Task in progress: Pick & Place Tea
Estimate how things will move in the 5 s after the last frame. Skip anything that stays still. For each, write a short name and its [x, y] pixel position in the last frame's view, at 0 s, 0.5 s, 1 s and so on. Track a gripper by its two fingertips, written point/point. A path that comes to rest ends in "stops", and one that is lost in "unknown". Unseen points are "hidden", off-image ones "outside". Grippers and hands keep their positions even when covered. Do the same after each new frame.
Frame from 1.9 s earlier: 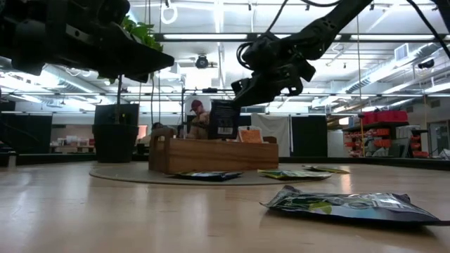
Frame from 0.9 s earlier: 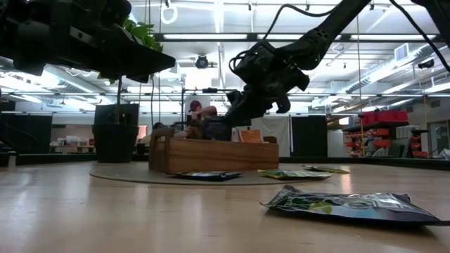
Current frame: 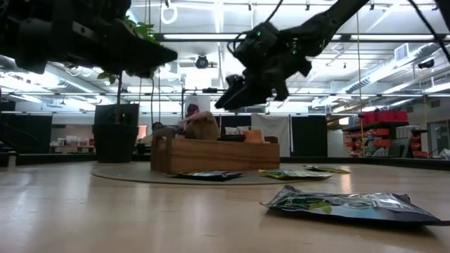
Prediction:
blackcurrant tea packet: [207, 176] [207, 176] [207, 176] [207, 176] [207, 176] [208, 175] [209, 174] [212, 173] [219, 168] [219, 174] [217, 181]
robot's left gripper: [177, 54]/[177, 53] [181, 48]/[181, 47] [181, 52]/[180, 52] [199, 81]/[198, 81] [206, 140]/[195, 146] [207, 163]/[193, 173] [204, 171]/[195, 179] [206, 169]/[206, 169] [204, 155]/[204, 156] [212, 130]/[212, 130] [195, 143]/[192, 146]
robot's right gripper: [225, 107]/[217, 106] [246, 91]/[233, 93] [290, 29]/[276, 32] [319, 46]/[307, 50] [326, 57]/[313, 60] [325, 62]/[313, 66] [326, 62]/[313, 66] [326, 64]/[313, 67] [331, 62]/[317, 67] [325, 68]/[311, 77] [317, 86]/[303, 93]

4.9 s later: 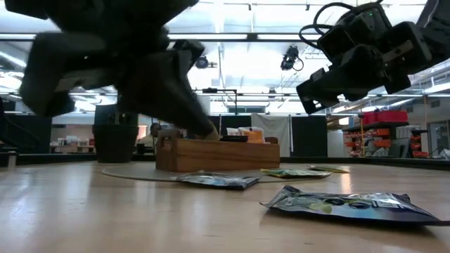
blackcurrant tea packet: [217, 181] [217, 181] [223, 179] [230, 176] [233, 175] [233, 175] [233, 175] [233, 174] [233, 170] [236, 159] [243, 144]
robot's left gripper: [206, 131]/[206, 132] [193, 164]/[173, 179] [195, 188]/[179, 199] [204, 183]/[204, 183] [199, 187]/[199, 187] [199, 187]/[199, 187] [199, 187]/[199, 187] [200, 186]/[200, 186] [199, 186]/[199, 186] [202, 184]/[202, 184] [216, 92]/[211, 92]
robot's right gripper: [318, 84]/[304, 92] [316, 86]/[303, 93] [317, 89]/[304, 95] [319, 92]/[305, 98] [300, 88]/[289, 98] [260, 116]/[245, 138] [249, 139]/[237, 155] [244, 151]/[234, 166] [235, 150]/[225, 165] [237, 165]/[237, 166] [246, 147]/[246, 147]

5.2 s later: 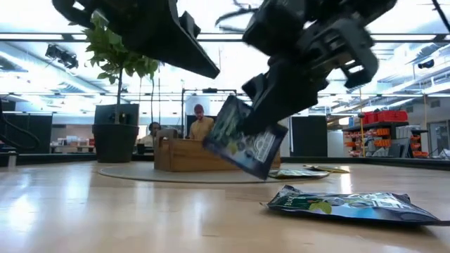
blackcurrant tea packet: [245, 138] [269, 68] [260, 54] [254, 54] [249, 69] [247, 94] [252, 99] [257, 93] [260, 90] [263, 88] [264, 87]
robot's left gripper: [217, 73]/[214, 72] [210, 45]/[208, 41] [223, 50]/[222, 43] [231, 53]/[231, 45] [232, 56]/[232, 56] [225, 91]/[225, 91] [242, 84]/[242, 84] [244, 83]/[244, 83] [247, 79]/[247, 79] [250, 74]/[251, 74] [245, 89]/[247, 89]
robot's right gripper: [246, 132]/[246, 132] [271, 63]/[271, 63] [261, 46]/[261, 46] [255, 49]/[255, 49] [254, 55]/[253, 55] [262, 75]/[253, 77] [264, 59]/[255, 64] [261, 68]/[255, 71] [261, 70]/[257, 72] [262, 75]/[262, 76] [264, 79]/[264, 79]

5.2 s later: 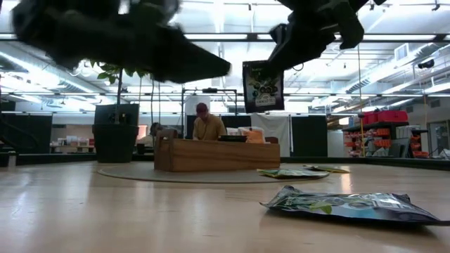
blackcurrant tea packet: [264, 86] [247, 92] [237, 108] [229, 126] [231, 134] [230, 144] hidden hidden hidden hidden hidden
robot's left gripper: [229, 70]/[230, 67] [192, 44]/[189, 38] [166, 57]/[161, 54] [145, 22]/[141, 15] [125, 12]/[119, 3] [126, 14]/[120, 6] [126, 18]/[120, 9] [126, 21]/[120, 13] [128, 30]/[120, 22] [150, 34]/[139, 27] [158, 45]/[146, 39]
robot's right gripper: [263, 75]/[263, 75] [247, 74]/[247, 74] [239, 97]/[239, 97] [232, 115]/[232, 115] [234, 121]/[234, 121] [239, 128]/[233, 120] [241, 123]/[229, 109] [282, 110]/[258, 105] [322, 88]/[283, 96] [322, 88]/[279, 103] [312, 163]/[272, 165]

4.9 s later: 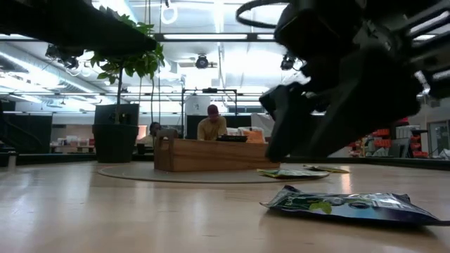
blackcurrant tea packet: [349, 207] [340, 201] [331, 196] [329, 190] [325, 174] [300, 149] [282, 131] [269, 117] [256, 104] [249, 100] [244, 100]
robot's left gripper: [156, 44]/[145, 38] [159, 43]/[147, 37] [159, 43]/[147, 37] [158, 44]/[147, 38] [158, 45]/[147, 38] [173, 68]/[165, 49] [208, 81]/[205, 64] [217, 85]/[218, 68] [226, 96]/[230, 83] [228, 96]/[228, 95] [226, 98]/[226, 98]
robot's right gripper: [315, 154]/[273, 158] [312, 184]/[275, 181] [302, 201]/[272, 193] [292, 197]/[290, 196] [282, 150]/[282, 150] [272, 138]/[272, 138] [258, 109]/[258, 109] [250, 89]/[250, 89] [244, 81]/[244, 81] [241, 78]/[241, 78] [260, 70]/[251, 59]

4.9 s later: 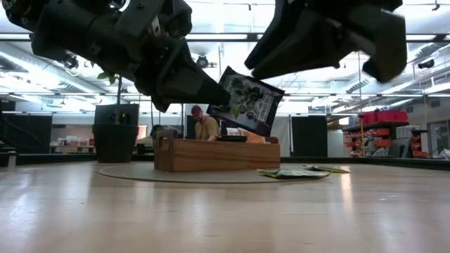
blackcurrant tea packet: [246, 101] [235, 97] [223, 93] [221, 112] [217, 120] [212, 134] hidden hidden hidden hidden hidden
robot's left gripper: [228, 99]/[228, 99] [211, 76]/[211, 76] [213, 86]/[213, 86] [216, 107]/[216, 107] [214, 111]/[214, 111] [207, 127]/[207, 127] [220, 124]/[220, 124] [221, 121]/[221, 121] [225, 122]/[231, 114] [250, 108]/[254, 101] [280, 64]/[283, 55]
robot's right gripper: [253, 78]/[246, 68] [279, 49]/[267, 44] [293, 75]/[283, 71] [298, 89]/[288, 84] [294, 93]/[286, 88] [293, 96]/[285, 90] [293, 98]/[285, 92] [294, 99]/[286, 94] [294, 101]/[286, 95] [295, 102]/[287, 97] [300, 102]/[291, 96]

